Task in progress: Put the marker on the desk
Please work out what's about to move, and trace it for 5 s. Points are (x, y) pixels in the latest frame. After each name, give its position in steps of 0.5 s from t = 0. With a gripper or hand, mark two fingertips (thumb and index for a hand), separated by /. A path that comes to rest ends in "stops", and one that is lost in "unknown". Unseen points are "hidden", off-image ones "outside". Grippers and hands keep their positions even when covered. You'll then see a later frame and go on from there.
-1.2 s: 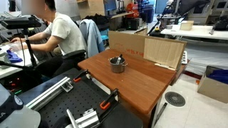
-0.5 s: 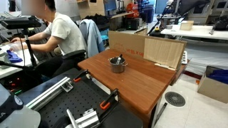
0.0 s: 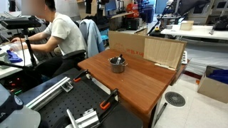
white marker with black cap: (118, 62) (118, 62) (118, 62) (118, 62) (118, 62) (118, 62) (118, 62) (117, 61) (116, 61) (118, 60) (123, 54)
gripper: (100, 17)/(89, 14) (113, 36)/(103, 33) (119, 49)/(109, 45) (120, 57)/(110, 53) (122, 59)/(113, 56) (125, 60)/(116, 56) (124, 59)/(116, 56) (120, 58)/(117, 57) (120, 58)/(118, 57) (121, 58)/(119, 57) (127, 51)/(125, 50)

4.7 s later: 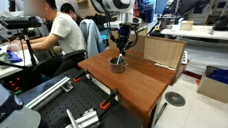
white marker with black cap: (119, 59) (127, 51) (133, 53) (132, 65) (137, 72) (141, 78) (144, 78) (147, 79) (146, 78) (145, 77) (144, 76)
hand on the left: (14, 43)/(10, 43) (14, 43)/(10, 43) (14, 43)/(10, 43) (14, 43)/(9, 43) (13, 43)/(8, 43) (13, 43)/(8, 43) (13, 44)/(9, 44) (13, 44)/(9, 44) (12, 44)/(7, 44) (10, 45)/(5, 45) (8, 46)/(3, 45)
gripper: (124, 56)/(122, 55) (132, 45)/(130, 45) (139, 48)/(137, 47) (139, 61)/(137, 59) (145, 71)/(143, 69) (149, 76)/(147, 74) (154, 79)/(151, 77) (159, 78)/(152, 73) (164, 73)/(153, 66) (161, 53)/(151, 48) (160, 54)/(151, 49)

